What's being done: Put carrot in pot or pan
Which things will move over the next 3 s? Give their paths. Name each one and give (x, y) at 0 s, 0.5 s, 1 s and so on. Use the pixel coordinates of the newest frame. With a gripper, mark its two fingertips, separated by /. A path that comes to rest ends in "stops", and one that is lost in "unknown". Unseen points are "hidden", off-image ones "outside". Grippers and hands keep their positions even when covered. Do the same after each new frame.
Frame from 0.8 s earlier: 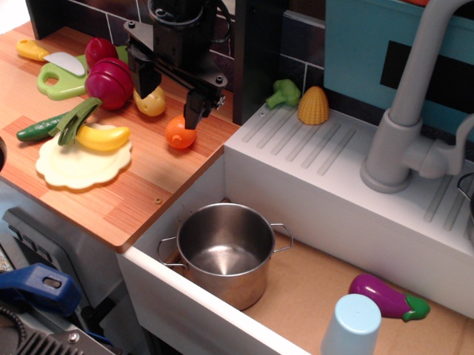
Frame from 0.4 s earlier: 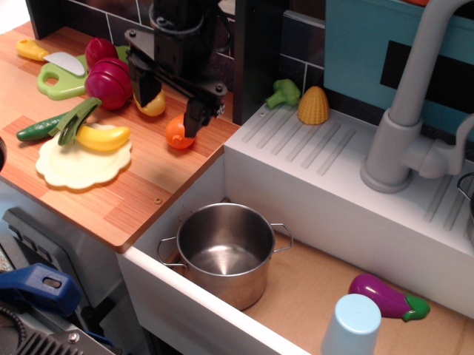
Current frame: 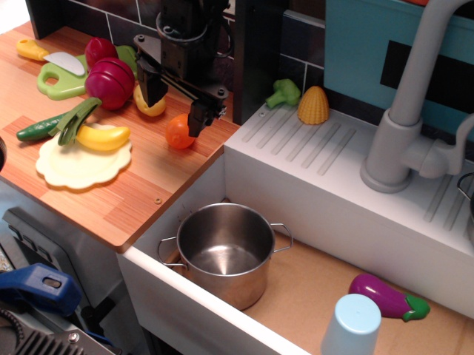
orange toy carrot: (181, 132) (181, 132) (182, 132) (183, 132) (196, 175) (211, 228) (221, 260)
black robot gripper: (150, 106)/(193, 137) (156, 115)/(194, 141) (161, 123)/(195, 146) (166, 132)/(196, 150) (175, 148)/(213, 166) (185, 167)/(233, 185) (191, 177)/(245, 196)

